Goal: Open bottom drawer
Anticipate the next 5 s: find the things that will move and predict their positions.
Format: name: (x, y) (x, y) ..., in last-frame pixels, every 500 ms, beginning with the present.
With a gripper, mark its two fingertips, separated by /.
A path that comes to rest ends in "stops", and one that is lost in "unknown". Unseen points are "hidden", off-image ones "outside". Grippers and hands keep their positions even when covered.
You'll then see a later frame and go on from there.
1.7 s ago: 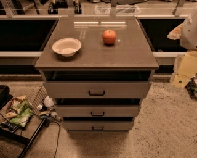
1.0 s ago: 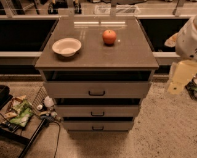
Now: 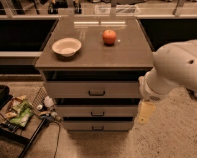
robot gripper with yellow fingers: (141, 124)/(138, 116) (134, 130)/(132, 122) (127, 136)/(126, 128) (120, 142)/(120, 134) (111, 150)/(111, 142) (101, 155)/(102, 147) (99, 156)/(100, 148) (101, 155)/(102, 148) (106, 152)/(106, 145) (110, 150)/(110, 142) (114, 148)/(113, 140)

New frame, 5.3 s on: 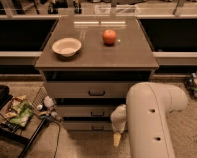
robot gripper with yellow fingers: (116, 146)/(116, 139) (117, 146)/(117, 138) (118, 145)/(117, 138) (119, 144)/(118, 136) (119, 143)/(118, 135) (117, 140)/(118, 133) (117, 136)/(117, 129) (118, 132)/(118, 126) (118, 132)/(118, 126) (118, 133)/(119, 127) (119, 134)/(119, 127)

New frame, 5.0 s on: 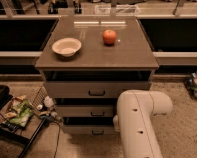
gray drawer with black handle: (98, 127) (98, 127) (98, 127) (98, 127) (98, 127) (98, 127) (98, 127) (98, 130) (98, 134) (98, 135) (97, 136)
robot gripper with yellow fingers: (119, 134)/(119, 127) (119, 134)/(119, 128) (119, 134)/(119, 128) (118, 137)/(118, 130) (118, 140)/(118, 133) (118, 143)/(118, 135) (119, 145)/(119, 137) (121, 144)/(121, 137) (124, 146)/(124, 139) (124, 147)/(124, 140) (123, 152)/(123, 144)

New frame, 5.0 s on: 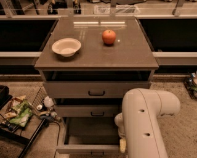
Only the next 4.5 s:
gray drawer with black handle: (97, 136) (97, 136) (97, 136) (97, 137) (97, 139) (97, 144) stops
robot gripper with yellow fingers: (123, 152)/(123, 144) (122, 153)/(122, 144) (123, 154)/(123, 146) (125, 157)/(125, 153) (127, 157)/(127, 157) outside outside outside outside (131, 157)/(130, 157)

